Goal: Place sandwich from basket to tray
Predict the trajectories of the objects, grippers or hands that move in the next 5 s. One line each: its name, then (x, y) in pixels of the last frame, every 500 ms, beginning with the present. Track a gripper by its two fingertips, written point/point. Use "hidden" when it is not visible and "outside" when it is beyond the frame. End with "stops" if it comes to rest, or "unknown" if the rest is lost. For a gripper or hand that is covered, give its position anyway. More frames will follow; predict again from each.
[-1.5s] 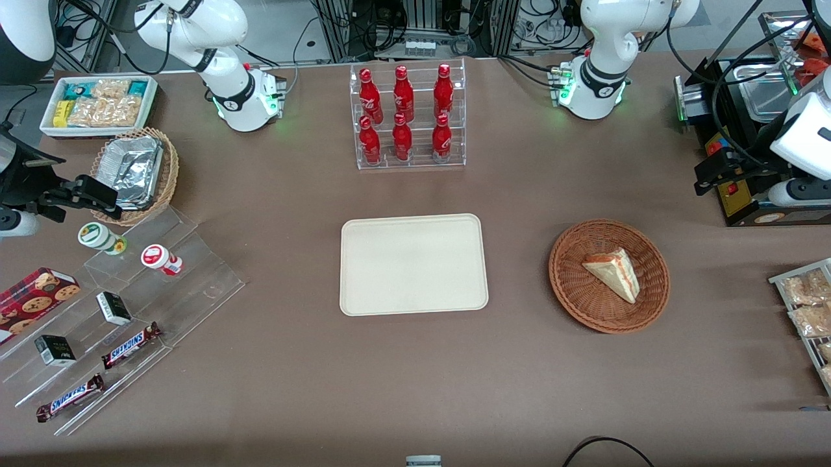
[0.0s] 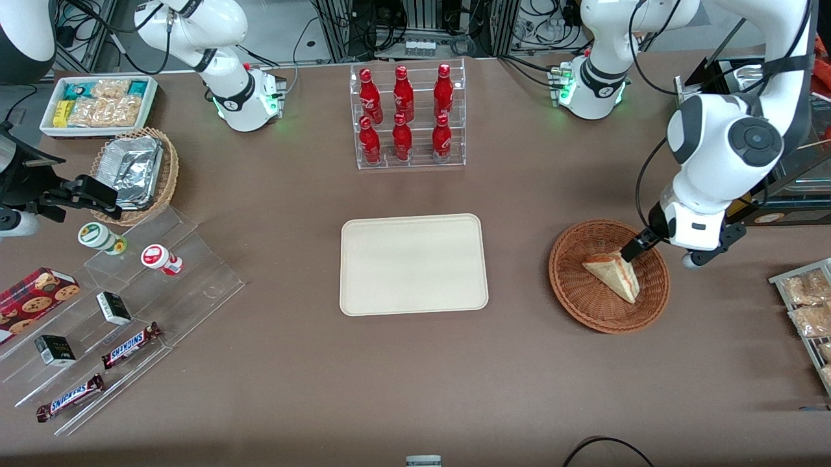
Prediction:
triangular sandwich: (614, 272) (614, 272) (614, 272) (602, 268) (588, 263) (524, 263) (453, 263) (428, 259) (415, 257) stops
gripper: (626, 258)/(655, 236) (613, 267)/(638, 244) (603, 277)/(624, 257) (612, 272)/(621, 264) (599, 254)/(605, 250) (506, 243)/(514, 241) (442, 246)/(448, 245) (412, 243)/(419, 243) (410, 245)/(418, 245) (392, 244)/(425, 244) (428, 235)/(470, 230)

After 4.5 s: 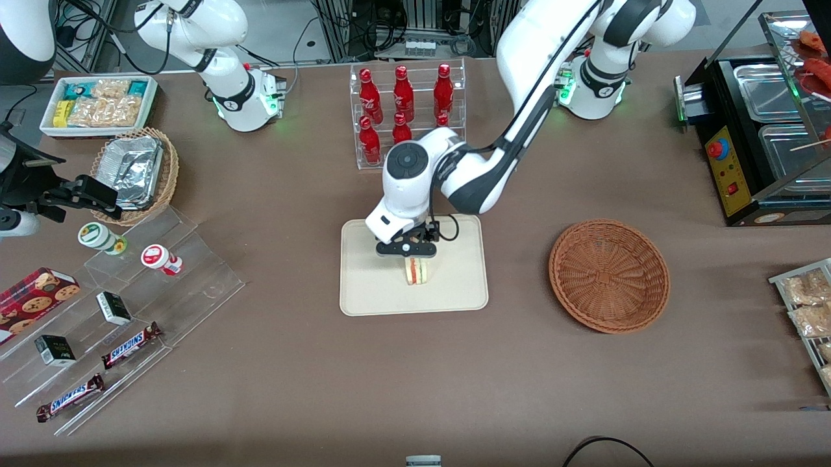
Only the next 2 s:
gripper: (392, 244)/(424, 245) (424, 235)/(464, 231) (530, 225)/(578, 217) (625, 212)/(679, 209) (709, 188)/(764, 187)

